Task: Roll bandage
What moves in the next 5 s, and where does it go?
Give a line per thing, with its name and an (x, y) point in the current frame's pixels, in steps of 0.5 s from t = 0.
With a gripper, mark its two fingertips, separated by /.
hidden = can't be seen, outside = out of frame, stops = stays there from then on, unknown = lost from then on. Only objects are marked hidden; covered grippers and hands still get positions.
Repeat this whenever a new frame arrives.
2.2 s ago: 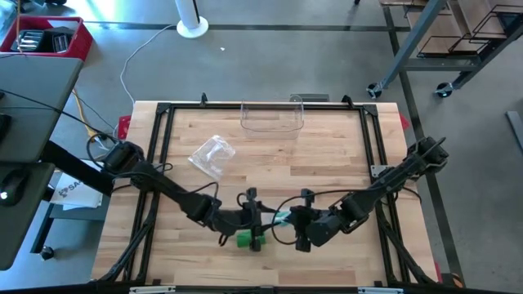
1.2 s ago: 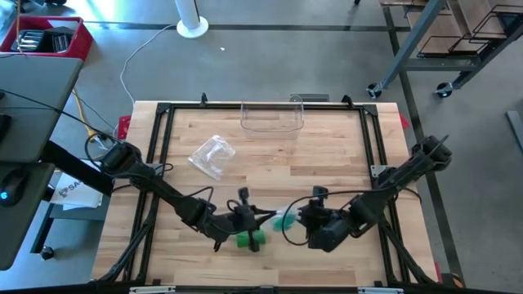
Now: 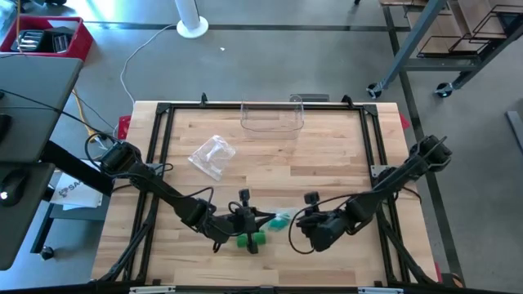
clear bag with teal bandage: (281, 220) (277, 210) (279, 219) (279, 234) (280, 232) (283, 233) (283, 230) (278, 203) (271, 170) (268, 117) (258, 103)
robot's left gripper: (276, 214)/(276, 215) (272, 209)/(272, 209) (274, 215)/(274, 215) (277, 226)/(277, 226) (276, 228)/(276, 228) (273, 231)/(273, 231) (271, 232)/(271, 232) (266, 218)/(266, 218) (261, 169)/(261, 169) (265, 110)/(265, 110) (254, 97)/(254, 97)
robot's right gripper: (298, 223)/(297, 220) (302, 229)/(302, 229) (283, 224)/(283, 220) (275, 231)/(273, 224) (277, 227)/(277, 226) (290, 228)/(290, 226) (307, 223)/(307, 222) (306, 224)/(306, 214) (302, 219)/(302, 208) (301, 218)/(302, 207) (305, 225)/(305, 215)

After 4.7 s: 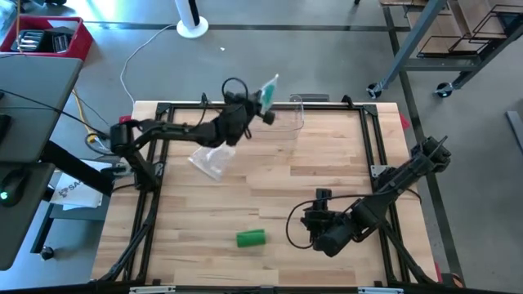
clear bag with teal bandage: (267, 94) (253, 109) stops
empty clear zip bag: (212, 158) (212, 158) (212, 158) (212, 158) (216, 160) (229, 168) (247, 181) (247, 181) (255, 188) (259, 192) (259, 194)
robot's left gripper: (261, 92)/(261, 92) (242, 107)/(242, 107) (236, 117)/(240, 118) (231, 114)/(240, 118) (216, 159)/(220, 163) (249, 191)/(251, 194) (234, 204)/(235, 208) (225, 193)/(226, 201) (234, 205)/(234, 206) (251, 222)/(251, 222) (249, 211)/(250, 218)
robot's right gripper: (302, 220)/(303, 210) (305, 225)/(305, 214) (303, 222)/(303, 211) (303, 222)/(304, 212) (301, 223)/(302, 212) (299, 224)/(300, 213) (297, 224)/(298, 213) (295, 221)/(297, 211) (292, 222)/(293, 212) (270, 234)/(269, 224) (271, 236)/(269, 227)

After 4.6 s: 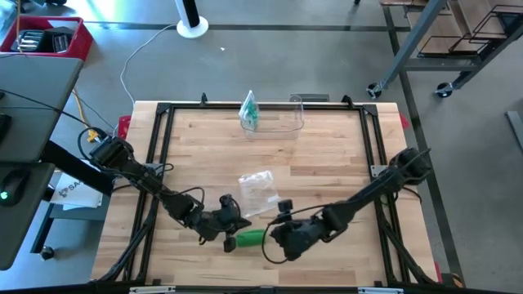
empty clear zip bag: (259, 193) (259, 194) (259, 196) (265, 208) (268, 212) (269, 214) (268, 221) (267, 229) stops
robot's left gripper: (251, 223)/(251, 223) (249, 210)/(248, 219) (247, 214)/(247, 216) (251, 226)/(251, 228) (253, 230)/(253, 232) (254, 230)/(254, 236) (251, 225)/(251, 237) (260, 223)/(261, 234) (268, 220)/(270, 230) (270, 223)/(271, 227) (272, 225)/(273, 226)

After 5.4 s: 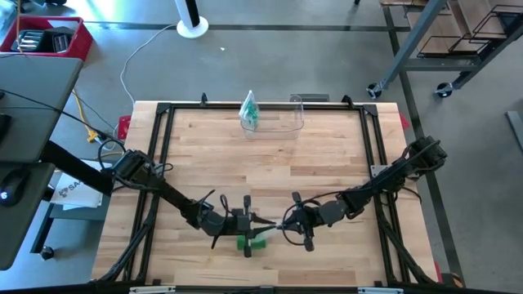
robot's left gripper: (276, 224)/(276, 225) (274, 222)/(275, 231) (273, 223)/(274, 227) (272, 225)/(272, 225) (271, 225)/(271, 225) (271, 226)/(271, 226) (265, 229)/(265, 229) stops
robot's right gripper: (276, 227)/(276, 227) (276, 227)/(276, 227) (276, 227)/(276, 227) (277, 224)/(277, 224) (277, 228)/(275, 218) (271, 227)/(271, 226) (280, 226)/(279, 224) (290, 223)/(290, 221) (281, 228)/(281, 218) (278, 233)/(277, 223) (277, 229)/(276, 219)

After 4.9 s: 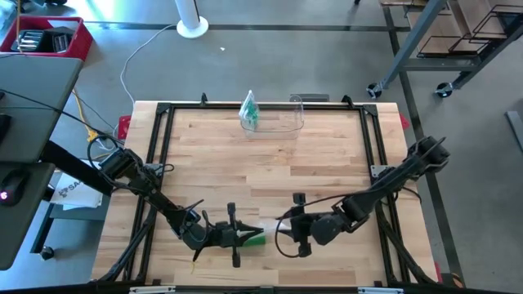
empty clear zip bag: (270, 227) (269, 229) (269, 222) (270, 215) (270, 211) (270, 211) (270, 211) (270, 210) (268, 208) (266, 207) (263, 205)
robot's left gripper: (263, 230)/(263, 230) (263, 230)/(263, 230) (263, 231)/(263, 231) (252, 217)/(254, 225) (259, 205)/(261, 212) (271, 206)/(272, 213) (261, 207)/(262, 218) (261, 212)/(262, 217) (268, 211)/(268, 211) (267, 210)/(267, 210) (266, 201)/(267, 203)
robot's right gripper: (277, 230)/(276, 220) (274, 232)/(273, 222) (269, 230)/(269, 224) (279, 194)/(279, 194) (275, 205)/(275, 205) (275, 206)/(275, 206) (275, 207)/(275, 207) (275, 207)/(275, 207) (275, 207)/(275, 207) (275, 205)/(275, 205) (270, 204)/(270, 204)

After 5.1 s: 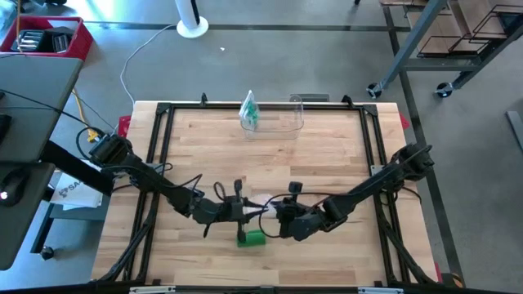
empty clear zip bag: (262, 205) (262, 204) (263, 202) (264, 199) (266, 195) (261, 194) (250, 191) (242, 185) (245, 187) (256, 191) (253, 187)
green bandage roll: (251, 238) (251, 238) (251, 238) (251, 238) (251, 238) (251, 238) (251, 238) (251, 238) (254, 233) (266, 211) (269, 205)
robot's left gripper: (268, 206)/(269, 208) (264, 197)/(265, 205) (265, 202)/(266, 210) (269, 204)/(270, 213) (264, 198)/(266, 204) (257, 202)/(257, 202) (238, 199)/(238, 200) (231, 198)/(231, 198) (232, 198)/(232, 198) (248, 205)/(248, 205) (252, 202)/(252, 202)
robot's right gripper: (270, 203)/(270, 203) (271, 202)/(271, 202) (269, 201)/(269, 201) (269, 200)/(269, 200) (270, 201)/(270, 201) (265, 205)/(266, 204) (264, 244)/(261, 228) (260, 246)/(256, 232) (260, 244)/(258, 239) (275, 213)/(275, 211) (277, 210)/(277, 208)

